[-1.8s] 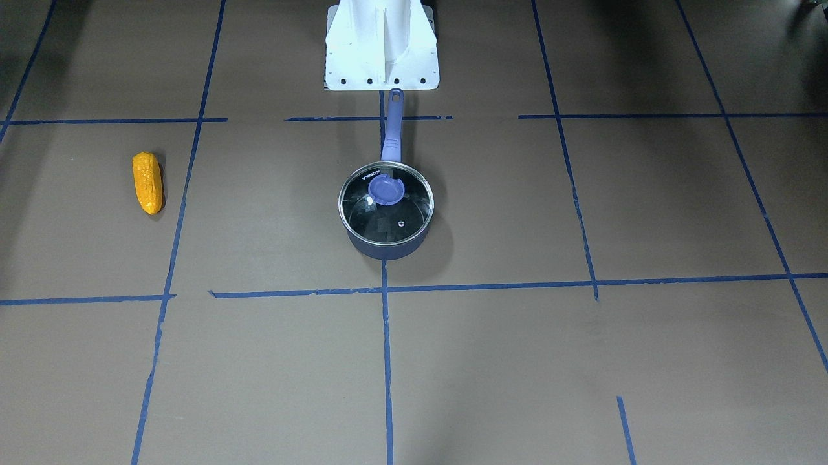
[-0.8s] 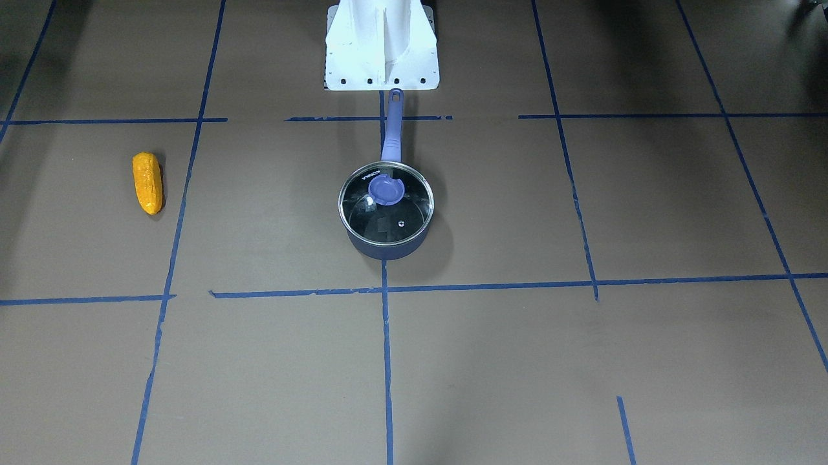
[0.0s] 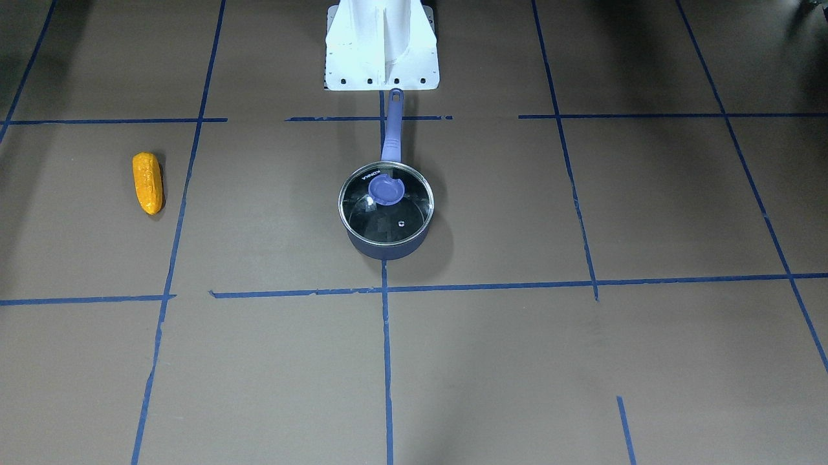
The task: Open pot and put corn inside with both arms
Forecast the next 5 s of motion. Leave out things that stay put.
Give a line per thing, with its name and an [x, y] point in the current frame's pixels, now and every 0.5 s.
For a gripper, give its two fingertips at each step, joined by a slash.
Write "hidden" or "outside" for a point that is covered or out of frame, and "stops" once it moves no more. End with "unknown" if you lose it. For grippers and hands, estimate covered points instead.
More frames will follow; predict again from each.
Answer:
robot's left gripper: outside outside/[785, 138] [663, 128]/[612, 123] [549, 131]/[496, 129] [463, 151]/[411, 151] [425, 182]/[374, 181] [415, 191]/[365, 188] [413, 189]/[364, 187] [410, 193]/[361, 190] [405, 195]/[359, 193] [397, 196]/[364, 194]

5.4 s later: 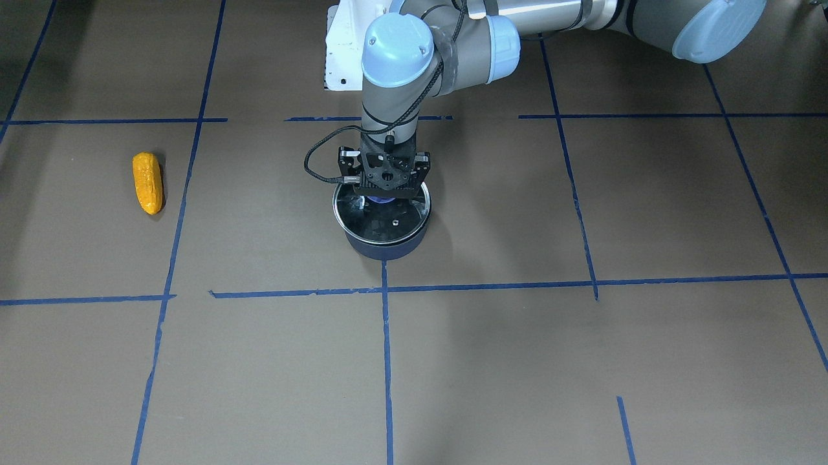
glass lid with blue knob: [382, 203] [411, 194] [447, 190] [496, 193] [519, 198] [519, 203] [512, 207] stops
robot's left gripper: [398, 188]/[364, 186] [427, 175]/[391, 173] [495, 179]/[459, 176] [525, 182]/[490, 180] [537, 191]/[504, 189] [530, 191]/[499, 190] [524, 198]/[494, 197] [524, 203]/[495, 202] [530, 200]/[489, 198] [533, 199]/[490, 197] [546, 190]/[501, 189]
robot's right gripper: outside outside outside outside outside outside [17, 218]/outside [41, 216]/outside [51, 214]/[3, 216] [97, 215]/[51, 216] [138, 199]/[93, 202]

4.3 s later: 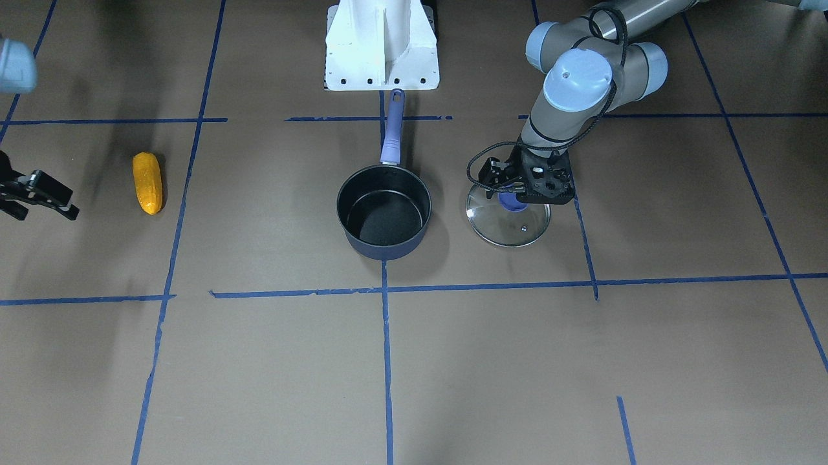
yellow corn cob: [147, 182] [147, 182] [147, 182] [147, 182] [147, 182] [146, 182] [147, 180] [158, 168] [198, 169] [278, 168] [333, 176]
robot's left gripper: [532, 199]/[489, 197] [538, 195]/[494, 193] [557, 186]/[511, 187] [561, 183]/[515, 184] [565, 183]/[518, 184] [577, 183]/[529, 185] [614, 181]/[564, 184] [705, 181]/[647, 179] [793, 182]/[731, 174] outside/[798, 180] outside/[814, 184]
robot's right gripper: [74, 216]/[27, 217] [127, 206]/[82, 208] [143, 190]/[98, 194] [155, 185]/[110, 190] [165, 183]/[122, 188] [161, 185]/[133, 189] [159, 182]/[140, 184] [173, 169]/[153, 171] [214, 170]/[192, 172] [291, 167]/[269, 168] [354, 175]/[334, 174]

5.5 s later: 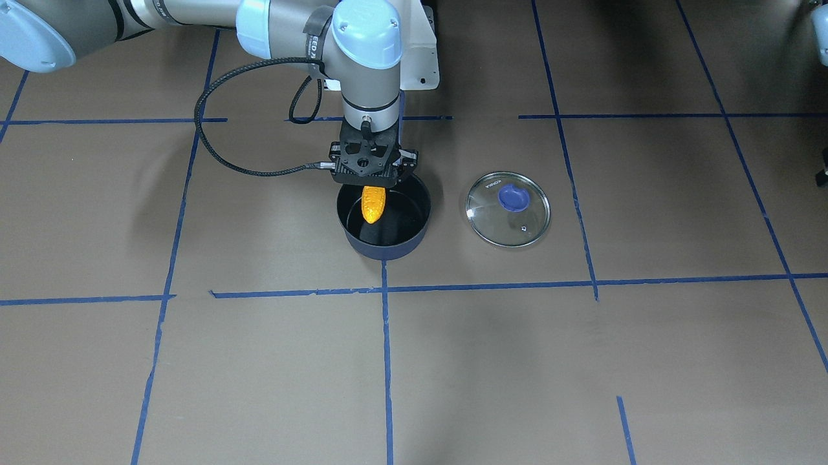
yellow corn cob: [374, 190] [385, 204] [396, 217] stops
robot's left gripper: outside/[821, 182] outside outside outside outside outside stops
robot's right gripper: [384, 189]/[364, 187] [393, 190]/[364, 188] [399, 187]/[348, 184] [310, 190]/[255, 190] [172, 197]/[112, 204] [34, 200]/outside outside outside outside outside outside

